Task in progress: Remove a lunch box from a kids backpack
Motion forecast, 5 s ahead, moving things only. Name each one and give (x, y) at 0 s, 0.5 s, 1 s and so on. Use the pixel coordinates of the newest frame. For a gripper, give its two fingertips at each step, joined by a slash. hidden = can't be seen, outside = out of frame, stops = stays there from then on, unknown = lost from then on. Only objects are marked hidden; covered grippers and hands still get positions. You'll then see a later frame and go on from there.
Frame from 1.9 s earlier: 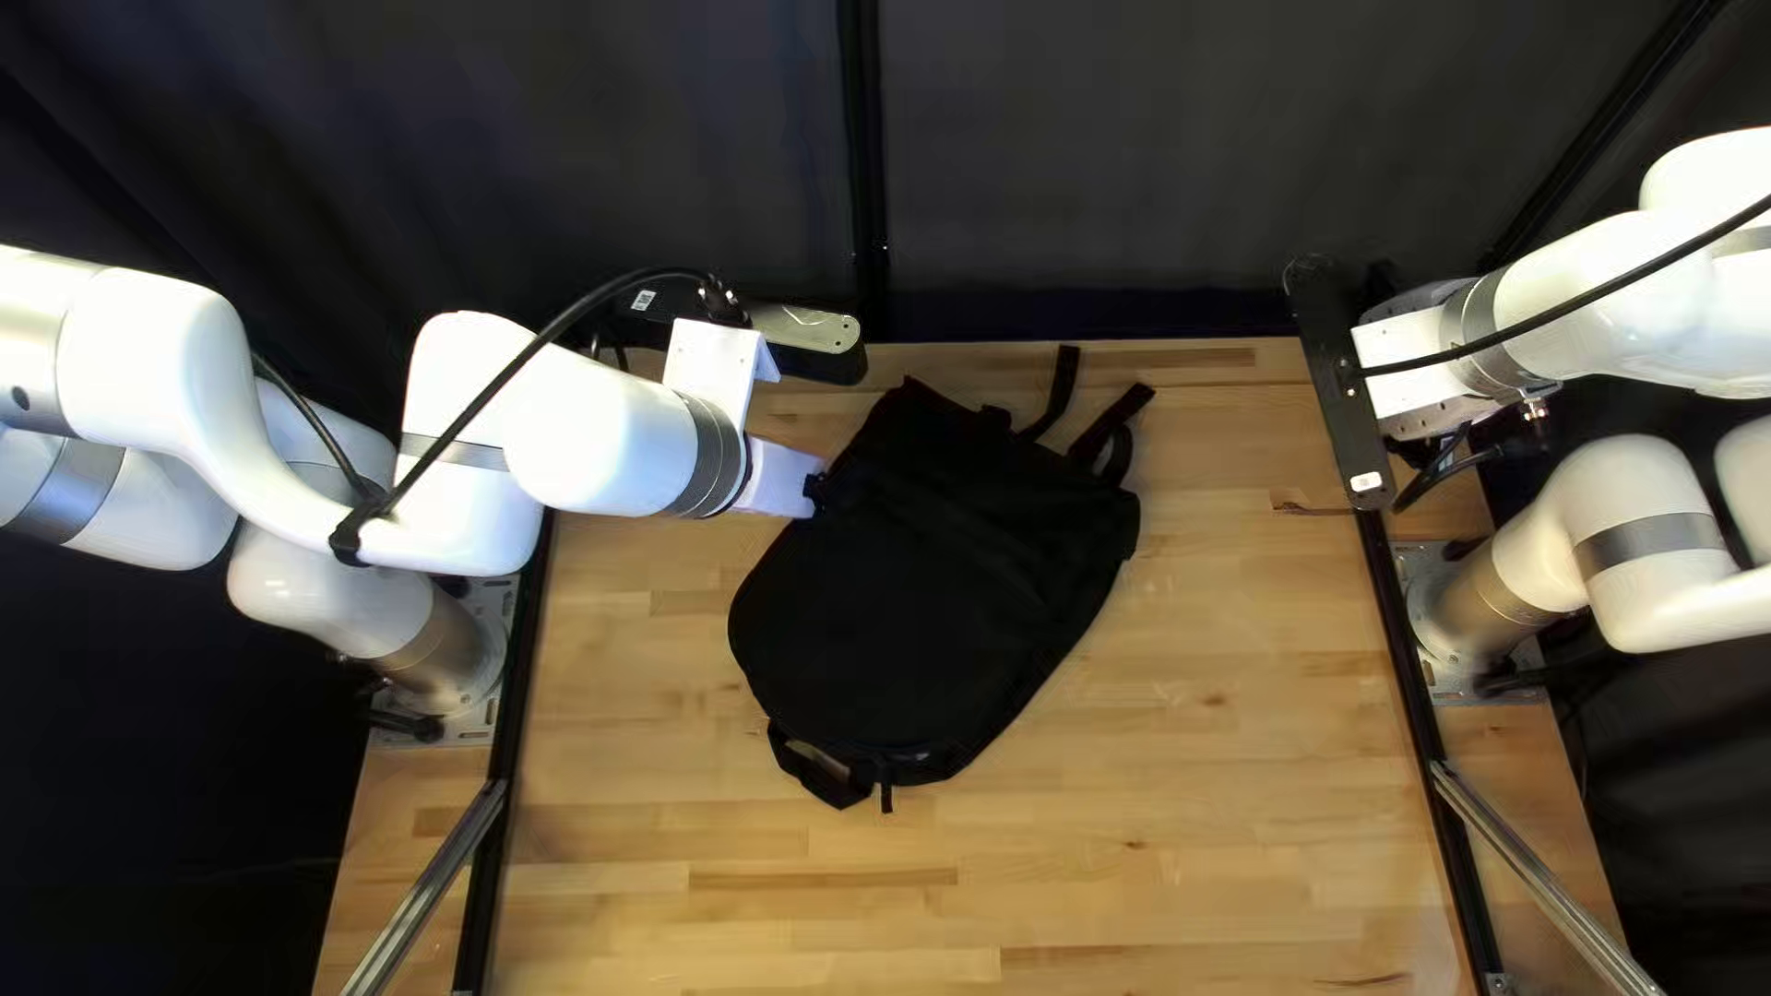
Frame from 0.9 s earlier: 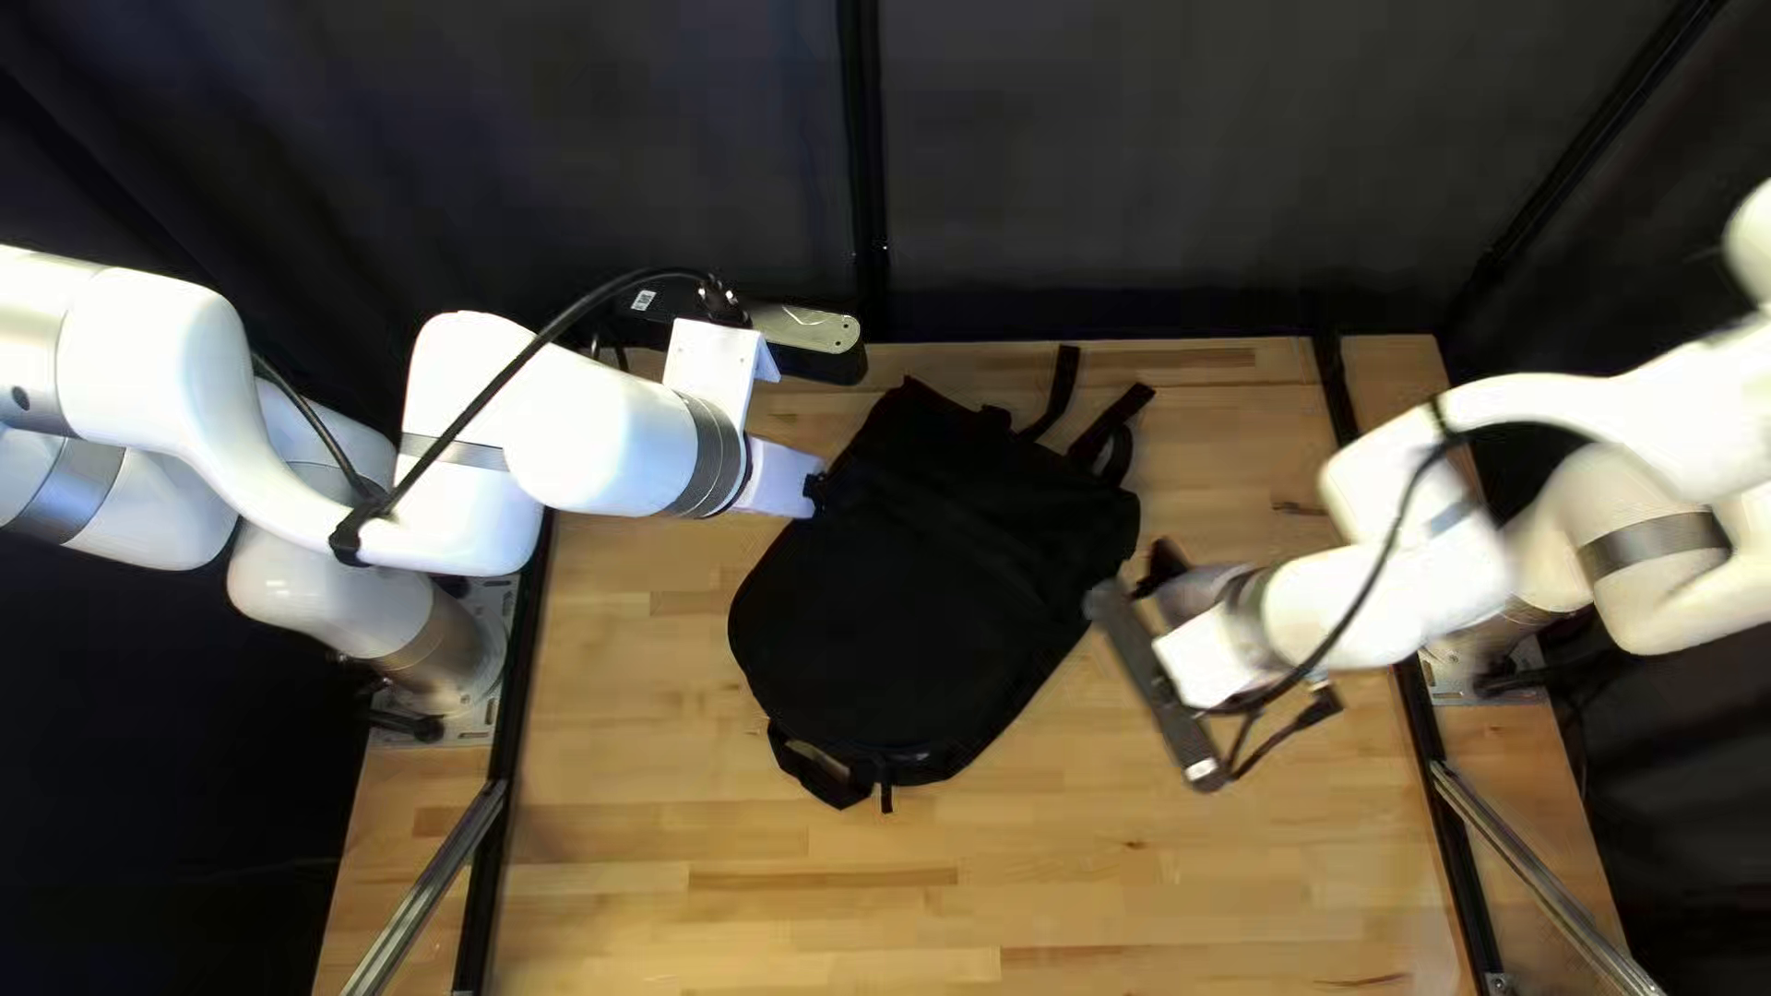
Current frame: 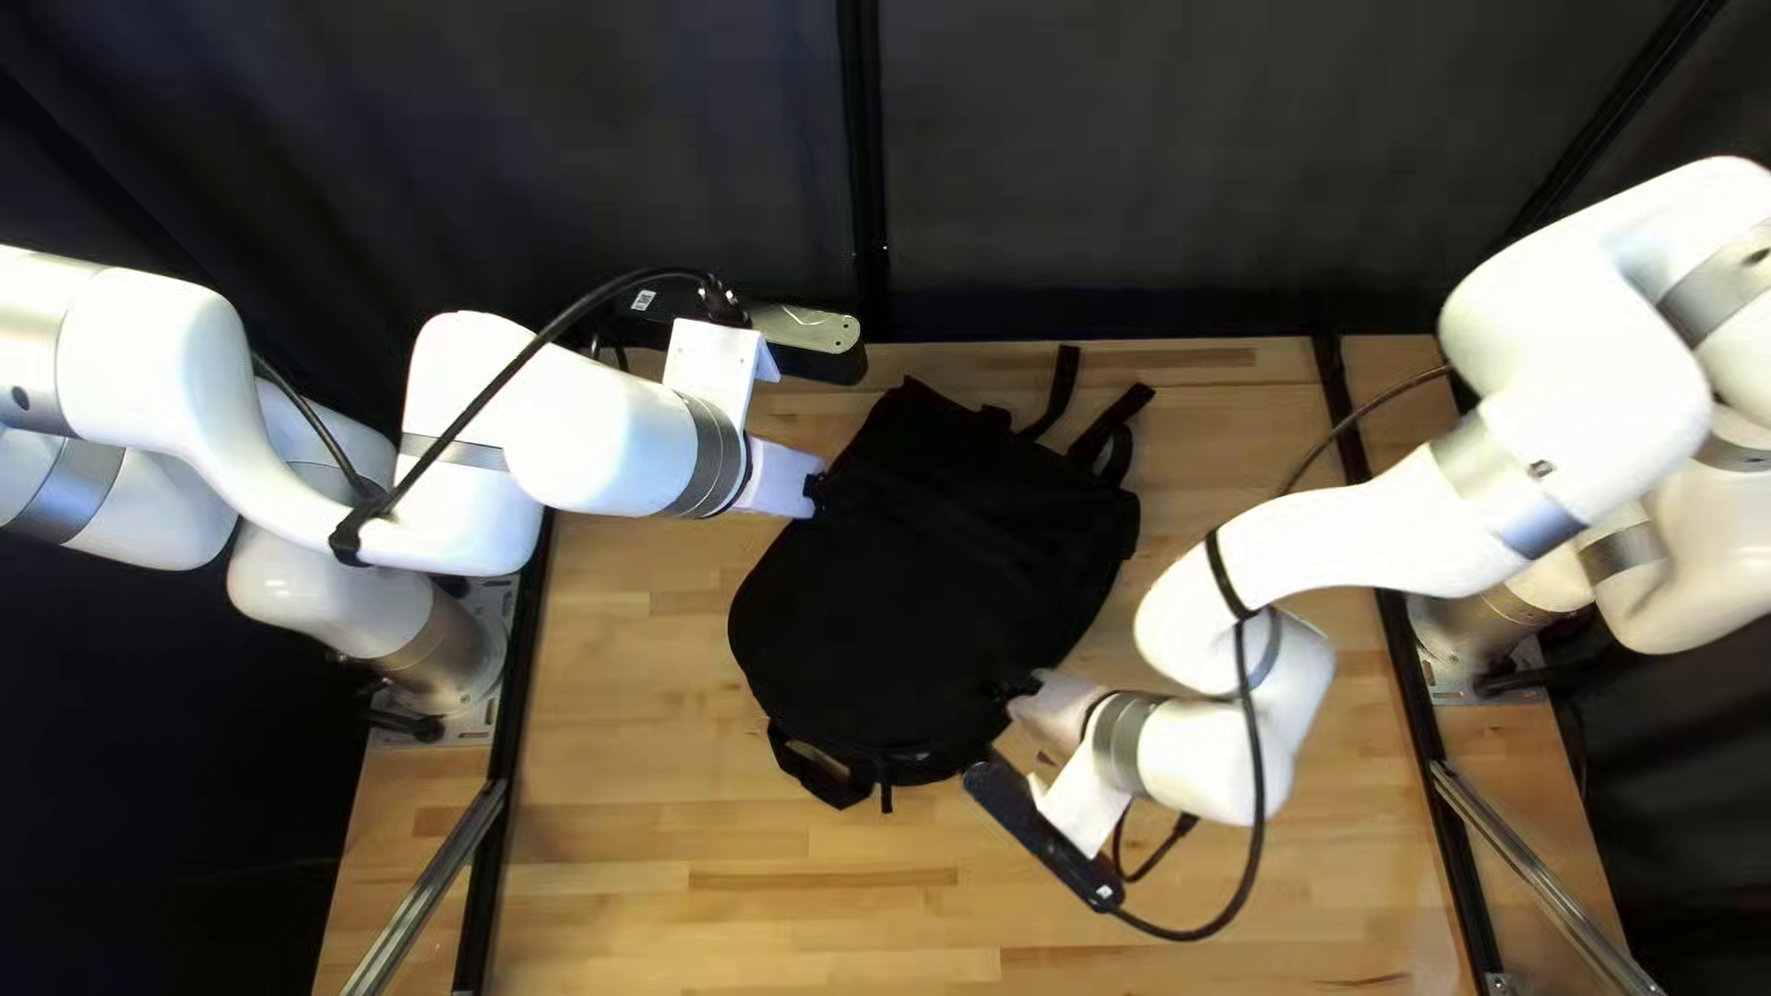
robot's left gripper: (741, 473)/(839, 495) (741, 473)/(839, 495) (741, 473)/(839, 495) (741, 473)/(839, 495) (741, 473)/(839, 495) (700, 462)/(801, 484) (628, 564)/(728, 596) (605, 724)/(701, 753) (635, 740)/(732, 769) (680, 852)/(774, 884) (772, 832)/(861, 864)
robot's right gripper: (1040, 745)/(978, 687) (985, 693)/(984, 693) (975, 679)/(975, 679) stops

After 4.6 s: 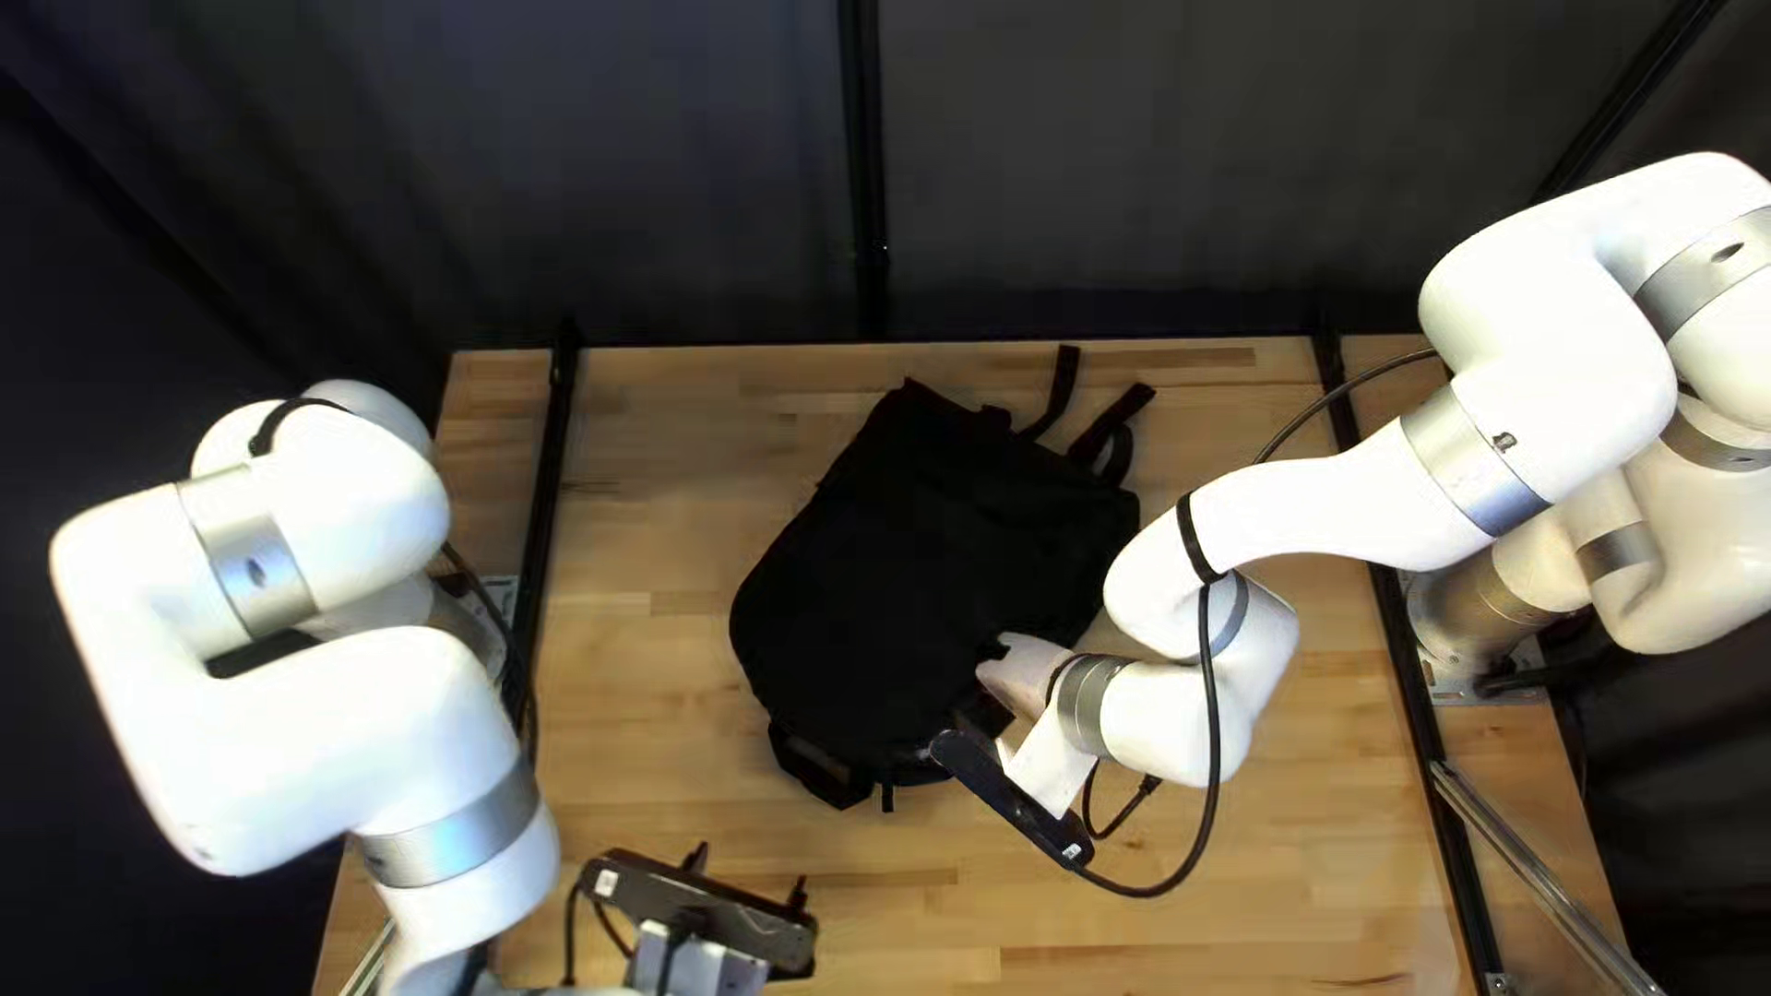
robot's left gripper: (705, 854)/(797, 887) (786, 821)/(874, 853) (826, 790)/(913, 822) (846, 781)/(910, 804) (883, 788)/(883, 788) (859, 790)/(859, 790) (837, 767)/(837, 767) (810, 739)/(810, 739) (791, 709)/(791, 709) (767, 689)/(767, 689) (758, 666)/(758, 666)

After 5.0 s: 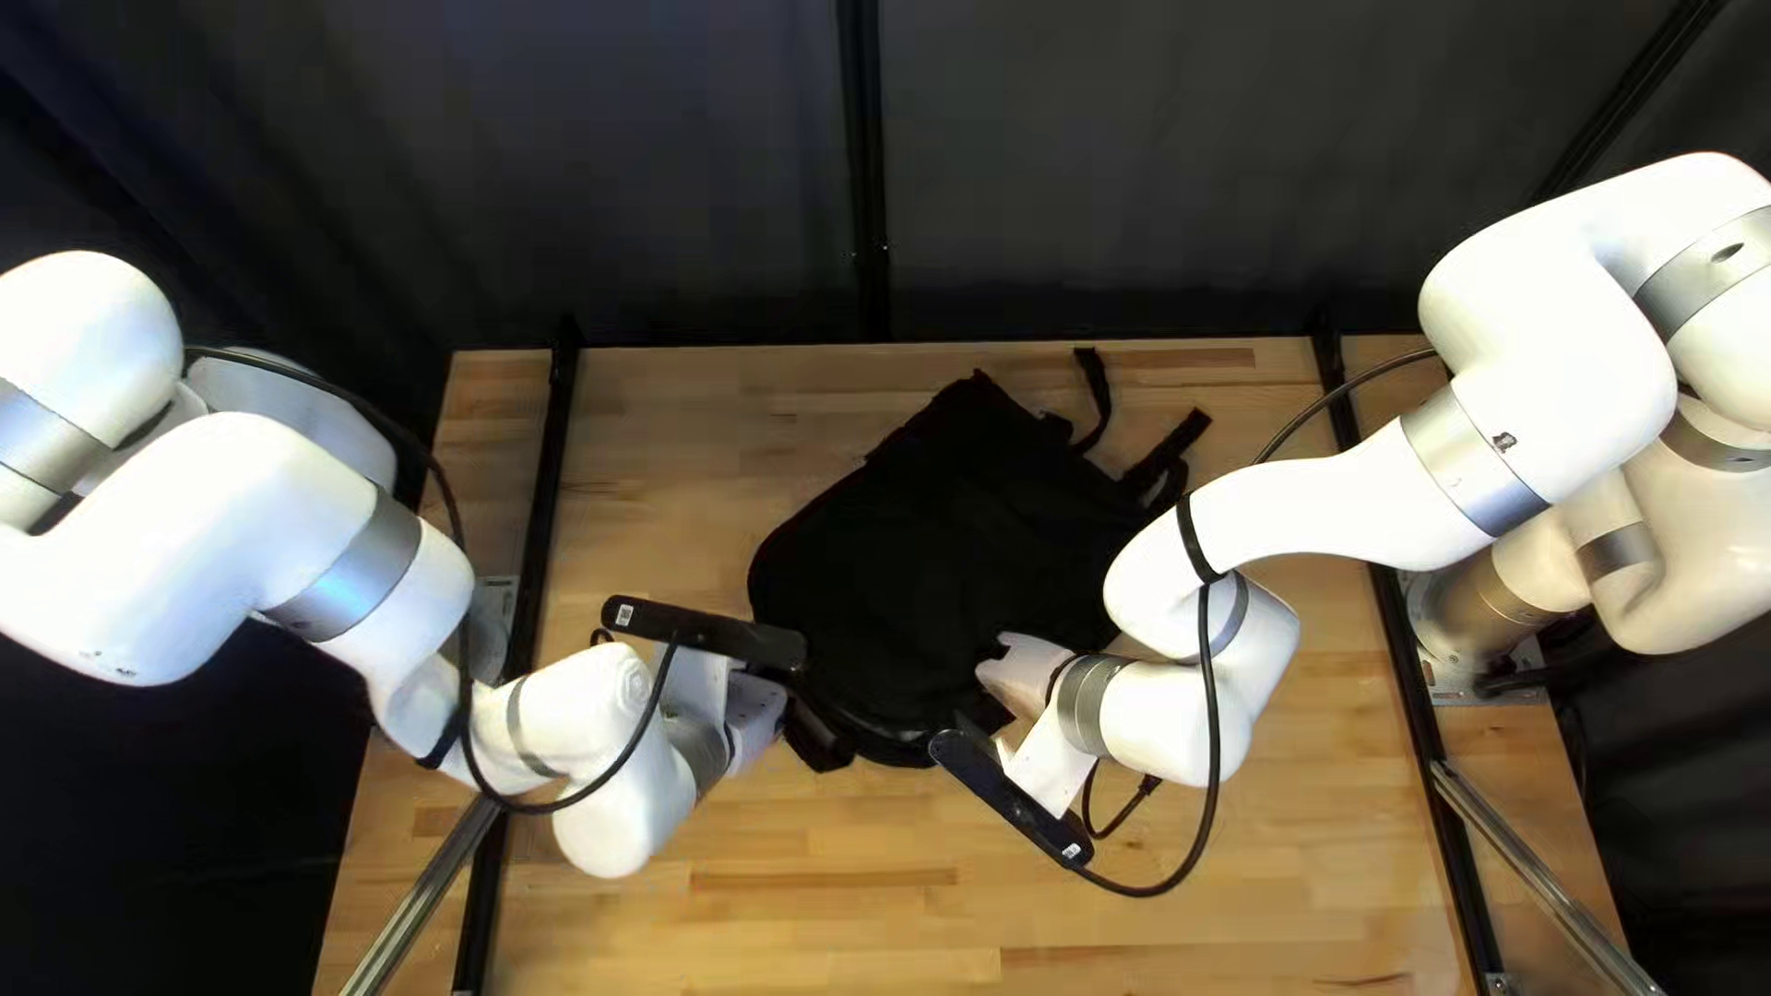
robot's left gripper: (758, 666)/(758, 666) (739, 649)/(739, 649) (737, 644)/(737, 644) (737, 643)/(737, 643) (711, 600)/(711, 600) (718, 562)/(718, 562) (730, 536)/(730, 536) (745, 512)/(745, 512) (745, 499)/(745, 499) (747, 486)/(747, 486) (761, 480)/(761, 480)

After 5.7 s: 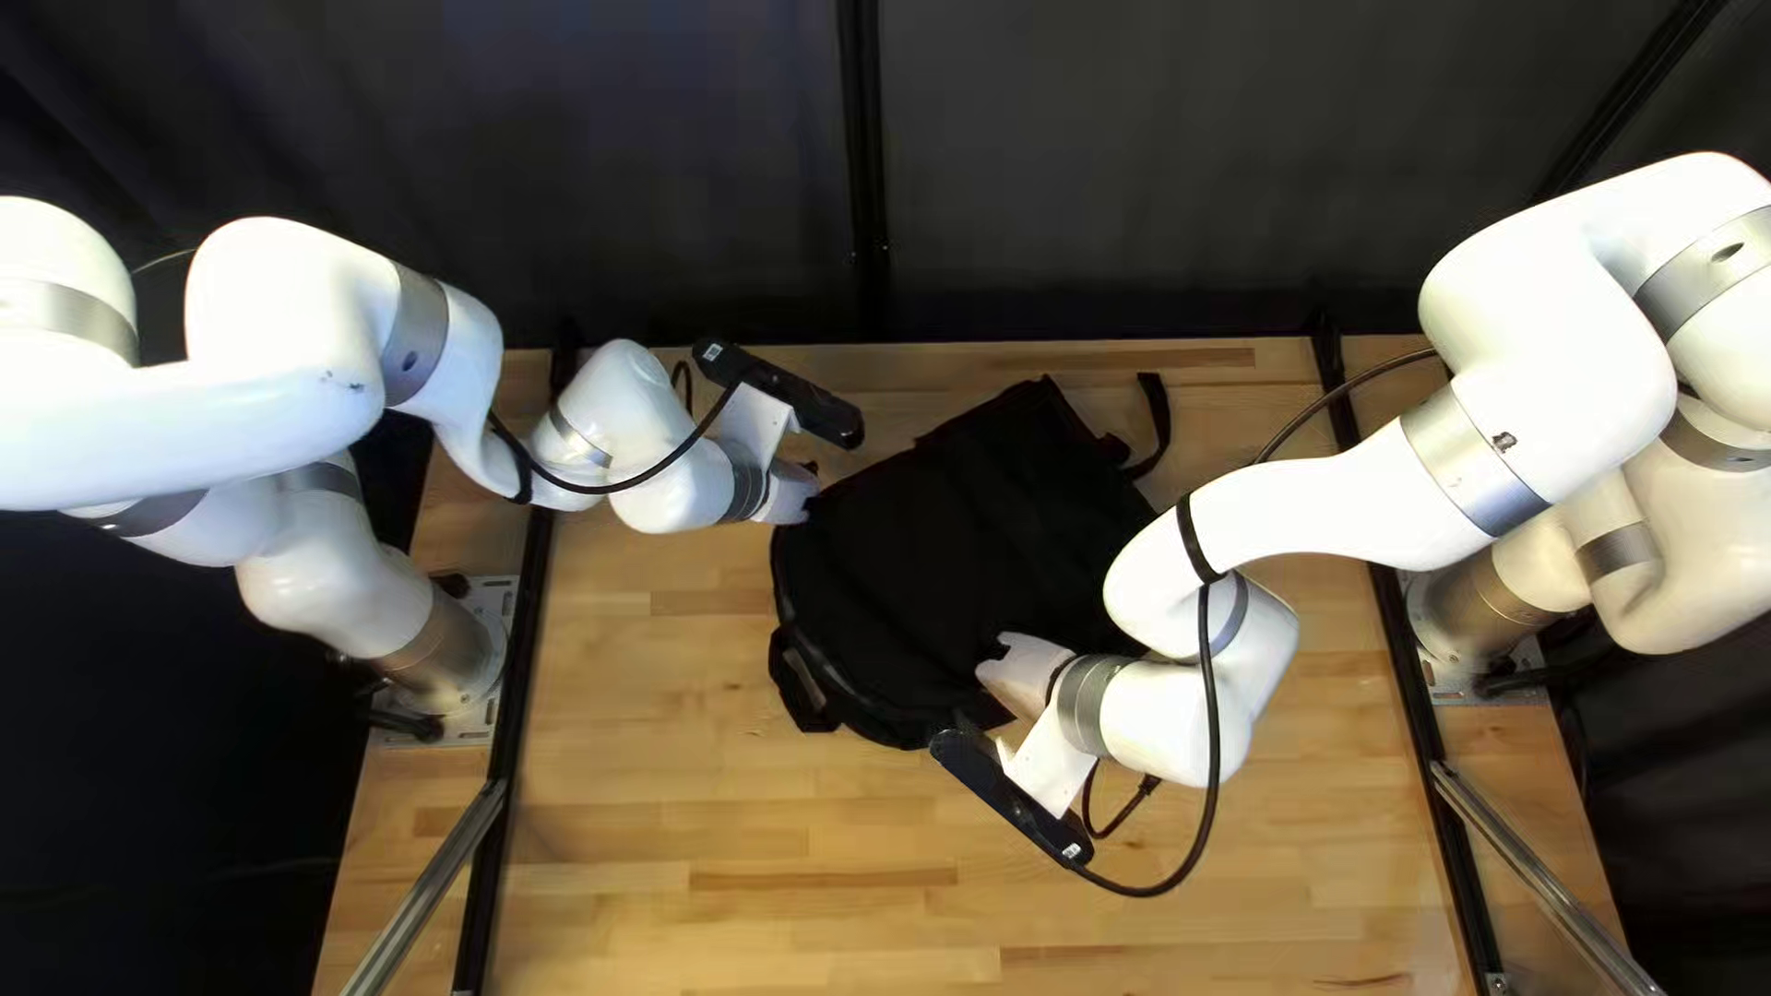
black backpack: (991, 567) (995, 569) (999, 570) (1001, 570) (1011, 568) (1019, 569) (1025, 572) stops
robot's left gripper: (796, 478)/(796, 478) (810, 467)/(810, 467) (730, 469)/(803, 503) (664, 542)/(740, 578) (642, 569)/(723, 606) (682, 583)/(763, 625) (755, 607)/(830, 663) (779, 606)/(850, 668) (779, 606)/(850, 668) (812, 593)/(876, 661) (832, 617)/(890, 688)
robot's right gripper: (978, 676)/(978, 676) (978, 676)/(978, 676) (978, 676)/(978, 676) (978, 676)/(978, 676) (1003, 667)/(1003, 667) (1073, 639)/(1073, 639) (1093, 629)/(1093, 629) (1119, 653)/(1070, 573) (1102, 628)/(1051, 543) (1088, 643)/(1035, 562) (1092, 643)/(1039, 562)

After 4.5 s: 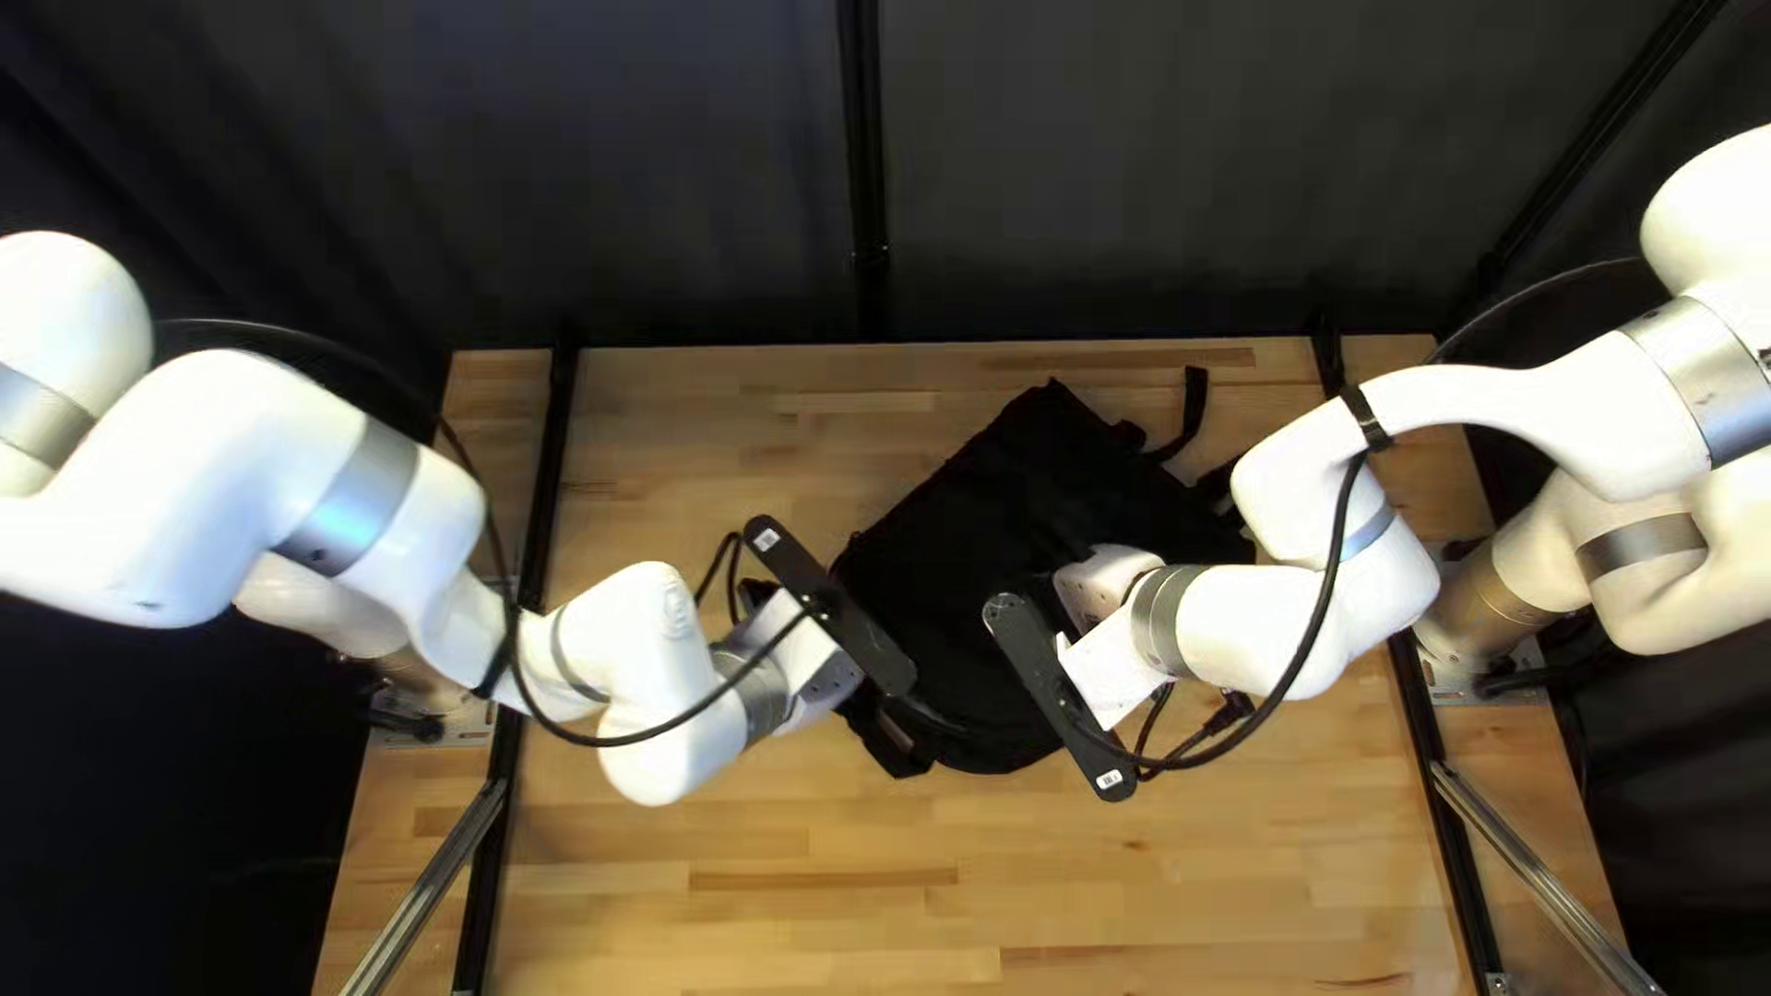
robot's left gripper: (809, 593)/(873, 660) (832, 615)/(890, 686) (837, 627)/(892, 699) (814, 608)/(868, 683) (686, 550)/(755, 622) (628, 523)/(707, 587) stops
robot's right gripper: (1088, 643)/(1035, 562) (1092, 643)/(1039, 562) (1098, 646)/(1045, 566) (1089, 654)/(1034, 574) (1094, 671)/(1039, 594) (1085, 685)/(1028, 610) (1043, 761)/(994, 679) (999, 790)/(962, 704) (981, 743)/(951, 658) (992, 692)/(961, 608) (1001, 599)/(1001, 599)

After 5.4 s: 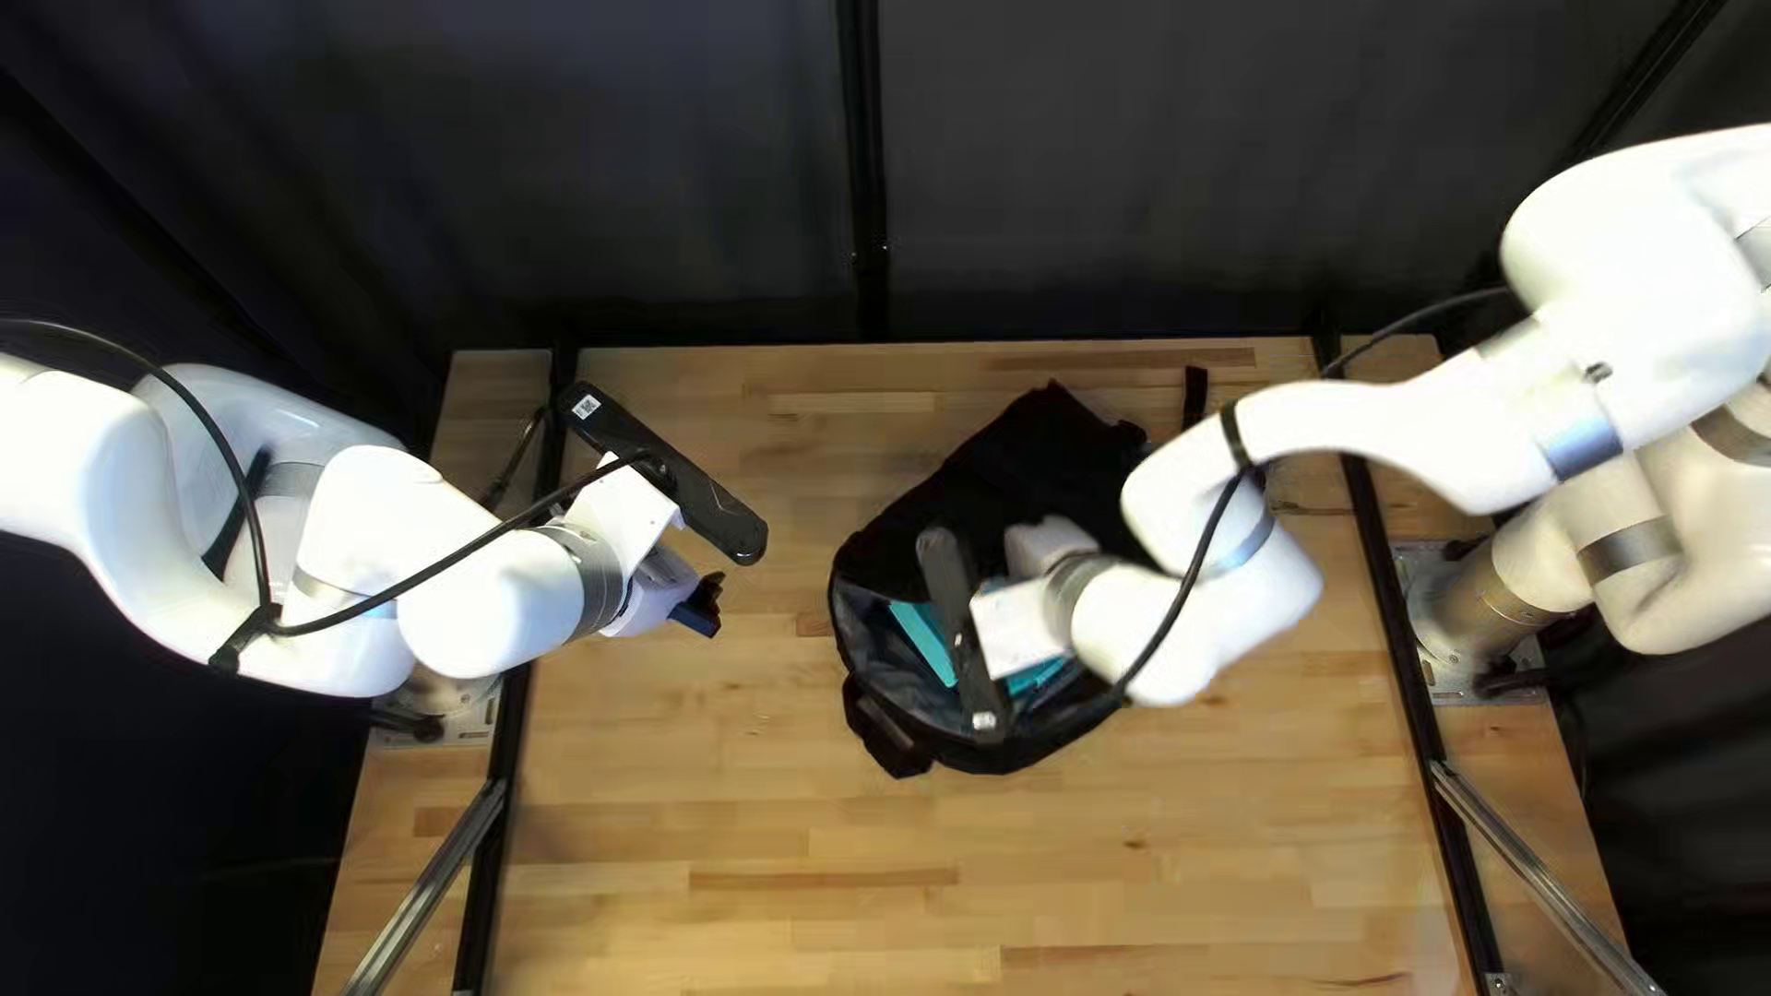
black backpack: (1032, 575) (1037, 570) (1049, 567) (1049, 567) (1064, 555) (1106, 526) (1117, 525) stops
teal lunch box: (996, 622) (999, 607) (1010, 598) (1010, 598) (1029, 585) (1077, 551) (1089, 547) stops
robot's left gripper: (628, 523)/(707, 587) (628, 523)/(707, 587) (628, 523)/(707, 587) (628, 523)/(707, 587) (628, 523)/(707, 587) (628, 523)/(707, 587) (628, 523)/(707, 587) (628, 523)/(707, 587) (677, 524)/(747, 597) (782, 532)/(838, 614) (855, 563)/(888, 658)
robot's right gripper: (1008, 558)/(1008, 558) (1020, 524)/(1020, 524) (1046, 516)/(1046, 516) (1047, 516)/(1047, 516) (1081, 483)/(1081, 483) (1127, 451)/(1127, 451) (1150, 448)/(1150, 448) (1139, 435)/(1139, 435) stops

